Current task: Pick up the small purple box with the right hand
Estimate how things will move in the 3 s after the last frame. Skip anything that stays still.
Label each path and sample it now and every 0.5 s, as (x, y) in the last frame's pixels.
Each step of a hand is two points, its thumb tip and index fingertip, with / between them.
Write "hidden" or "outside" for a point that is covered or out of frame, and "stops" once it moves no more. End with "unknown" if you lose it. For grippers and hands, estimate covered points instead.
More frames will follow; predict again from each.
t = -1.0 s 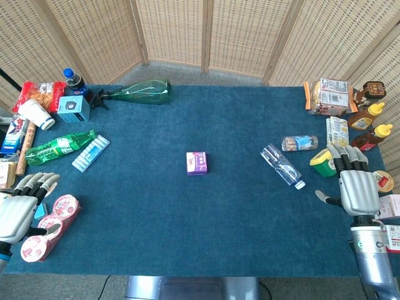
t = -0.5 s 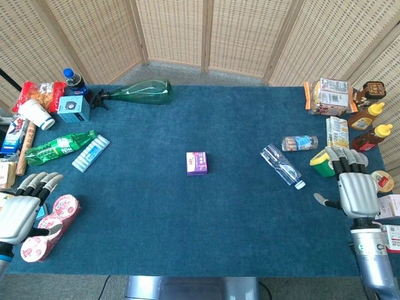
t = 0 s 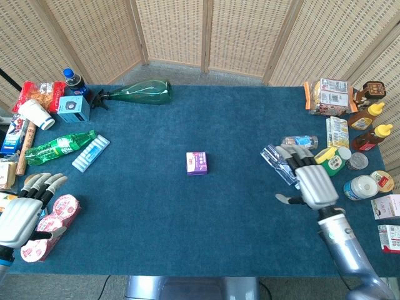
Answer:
small purple box: (197, 163) (197, 163) (197, 163) (197, 163) (199, 164) (210, 164) (222, 150)
left robot hand: (66, 228)/(67, 178) (67, 228)/(68, 178) (65, 228)/(66, 177) (60, 229)/(60, 177) (58, 229)/(57, 177) (59, 229)/(57, 177) (64, 229)/(63, 178)
right robot hand: (276, 196)/(276, 148) (227, 191)/(219, 144) (206, 184)/(194, 141) (201, 184)/(190, 145) (202, 182)/(193, 146) (211, 176)/(208, 148) (221, 164)/(222, 134)

